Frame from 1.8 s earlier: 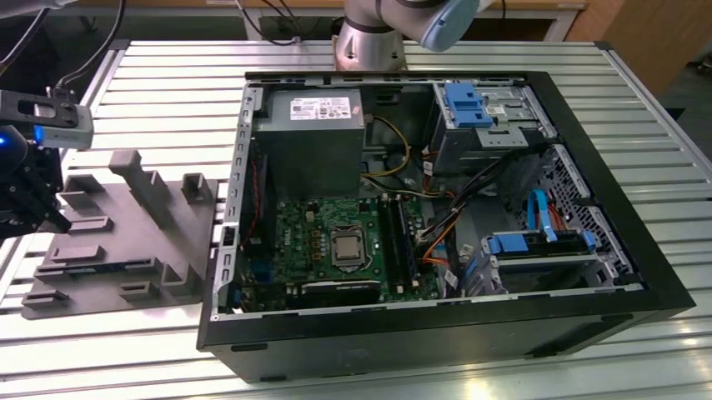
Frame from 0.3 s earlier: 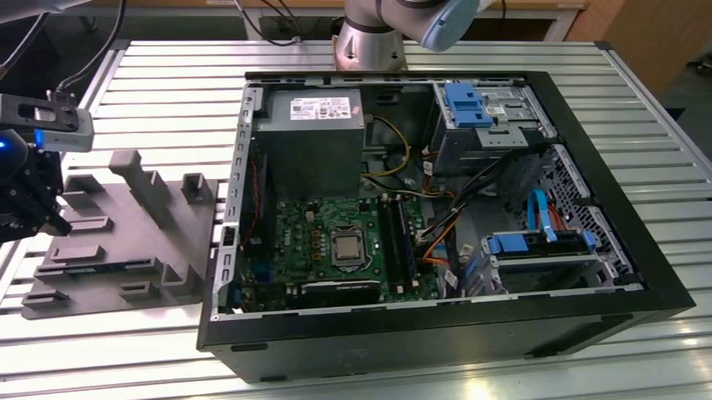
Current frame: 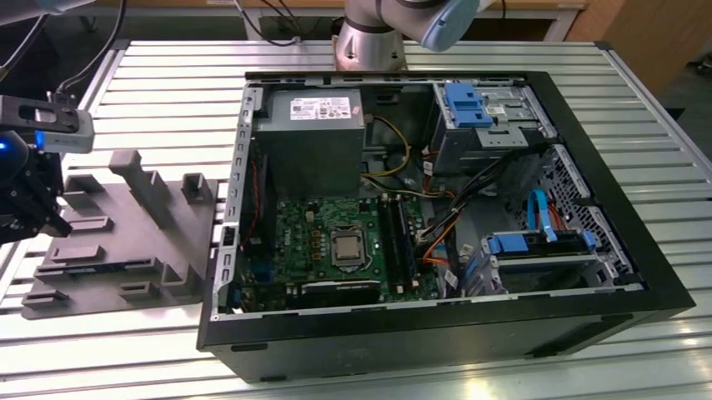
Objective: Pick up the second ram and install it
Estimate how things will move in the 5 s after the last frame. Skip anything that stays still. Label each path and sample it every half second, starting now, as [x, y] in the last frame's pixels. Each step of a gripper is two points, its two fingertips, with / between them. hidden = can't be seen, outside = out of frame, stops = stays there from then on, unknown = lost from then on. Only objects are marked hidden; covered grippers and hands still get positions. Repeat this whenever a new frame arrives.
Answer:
gripper: [64, 237]/[63, 238] [64, 239]/[64, 239] [65, 241]/[65, 241] [65, 243]/[65, 244] [66, 246]/[66, 246] [66, 249]/[66, 249] [66, 252]/[66, 252] stops

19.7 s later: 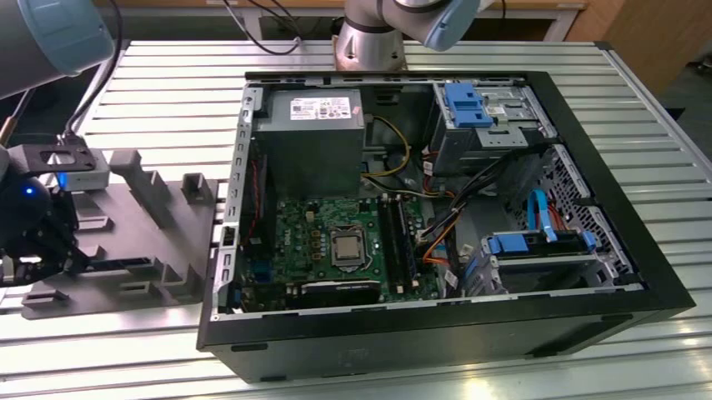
RAM stick: [91, 267] [89, 265] [87, 264] [85, 262] [84, 260] [82, 258] [81, 257] [79, 256] [77, 254] stops
gripper: [83, 269]/[82, 270] [81, 268]/[81, 269] [79, 266]/[79, 267] [76, 264]/[76, 265] [74, 263]/[74, 264] [72, 261]/[72, 262] [70, 260]/[70, 261] [69, 259]/[68, 260] [67, 257]/[66, 258] [65, 256]/[64, 257] [62, 254]/[62, 255]

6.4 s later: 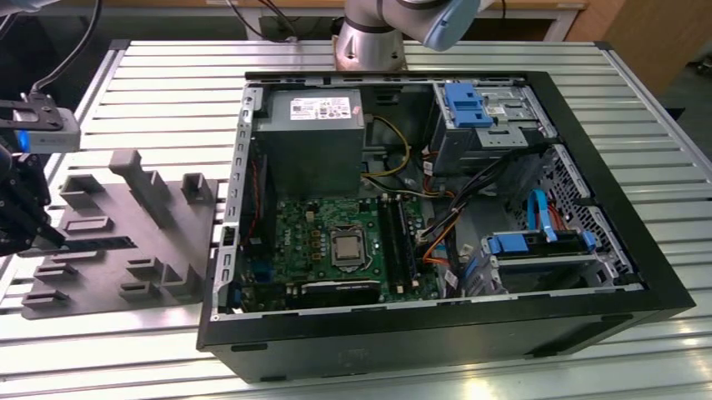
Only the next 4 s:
RAM stick: [75, 246] [73, 244] [71, 243] [70, 242] [68, 240] [67, 239] stops
gripper: [56, 249]/[56, 250] [54, 248]/[53, 249] [51, 246]/[51, 247] [50, 245]/[50, 246] [49, 244]/[48, 245] [47, 242]/[46, 243] stops

